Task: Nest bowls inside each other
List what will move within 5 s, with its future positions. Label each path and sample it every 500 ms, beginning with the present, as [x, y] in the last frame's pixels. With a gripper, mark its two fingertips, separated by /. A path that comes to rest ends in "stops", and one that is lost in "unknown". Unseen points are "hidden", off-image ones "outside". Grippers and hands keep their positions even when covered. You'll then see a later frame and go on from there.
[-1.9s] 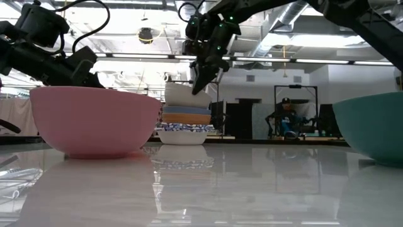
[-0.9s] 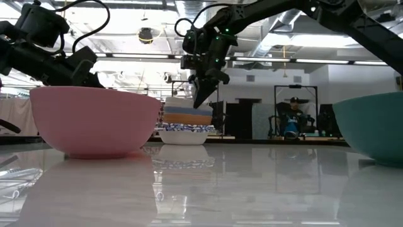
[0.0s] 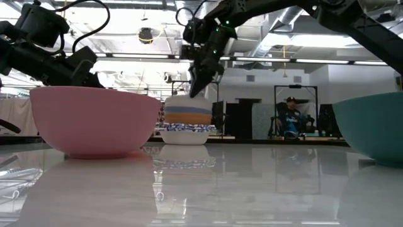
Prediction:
robot's left gripper: [115, 102]/[117, 100] [115, 102]/[117, 100] [115, 102]/[117, 100] [115, 102]/[117, 100] [114, 103]/[116, 101] [113, 105]/[116, 103] [114, 103]/[116, 101] [120, 81]/[123, 80] [112, 78]/[116, 78] [101, 66]/[107, 65] [96, 70]/[103, 67]
robot's right gripper: [192, 98]/[190, 98] [177, 85]/[176, 85] [173, 90]/[173, 90] [197, 97]/[196, 96] [240, 100]/[240, 100] [263, 61]/[263, 61] [307, 78]/[307, 78] [311, 97]/[311, 97] [307, 90]/[306, 92] [304, 86]/[303, 89] [304, 86]/[303, 88]

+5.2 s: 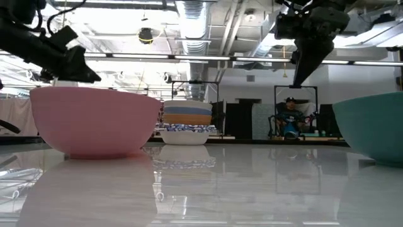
teal bowl: [389, 128] [389, 128] [389, 128] [389, 128] [389, 128] [389, 128] [390, 128] [391, 128] [393, 127] [395, 123] [398, 118]
robot's left gripper: [93, 79]/[99, 79] [87, 90]/[93, 92] stops
robot's right gripper: [298, 83]/[296, 86] [304, 80]/[302, 83] [323, 81]/[322, 84] [344, 88]/[344, 90] [343, 88]/[343, 90] [357, 84]/[355, 89] [359, 83]/[356, 88] [386, 116]/[382, 118] [383, 99]/[376, 105] [383, 113]/[376, 117] [395, 120]/[387, 124]

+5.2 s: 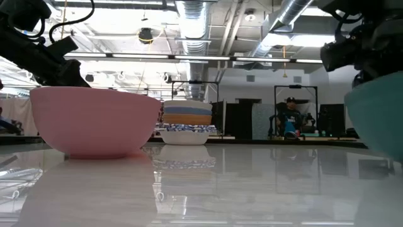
teal bowl: [399, 115] [400, 120] [397, 108] [397, 117] [354, 110] [312, 103] [272, 95] [236, 86] [208, 81] [199, 86] [191, 78]
robot's right gripper: [391, 114]/[384, 119] [381, 86]/[372, 98] outside/[397, 133] outside/[400, 132] [387, 130]/[387, 130] [311, 113]/[311, 113] [261, 81]/[261, 81] [235, 65]/[235, 65] [205, 72]/[205, 72] [198, 83]/[198, 83] [195, 78]/[195, 79]

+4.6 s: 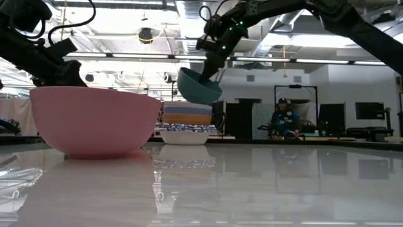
teal bowl: [198, 87] [189, 76] [192, 81] [191, 82] [190, 90] [189, 98] [188, 107] stops
robot's right gripper: [198, 82]/[198, 82] [195, 78]/[195, 78] [204, 85]/[204, 85] [203, 86]/[203, 86] [204, 90]/[204, 90] [203, 105]/[203, 105] [199, 104]/[201, 105] [194, 102]/[199, 105] [196, 91]/[200, 94] [196, 95]/[197, 97] [198, 99]/[199, 100]

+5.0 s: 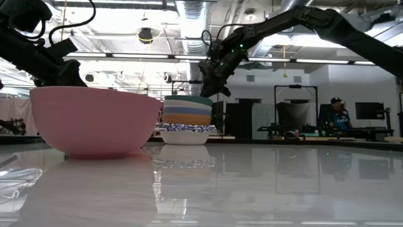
robot's right gripper: [198, 99]/[199, 100] [170, 80]/[171, 81] [161, 82]/[162, 83] [163, 93]/[164, 94] [165, 94]/[166, 95] [152, 82]/[153, 84] [137, 82]/[138, 83] [133, 85]/[133, 86] [132, 91]/[133, 92] stops

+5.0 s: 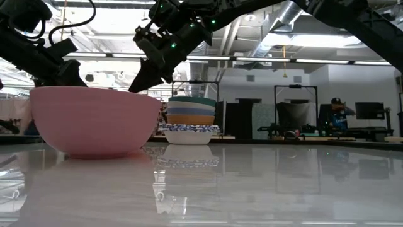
robot's right gripper: [130, 90]/[131, 90] [130, 90]/[131, 91] [131, 90]/[132, 90] [135, 93]/[136, 93] [154, 104]/[156, 104] [161, 112]/[165, 112] [158, 113]/[166, 115] [150, 108]/[158, 111] [149, 108]/[158, 110] [152, 116]/[161, 118] [152, 119]/[162, 121]

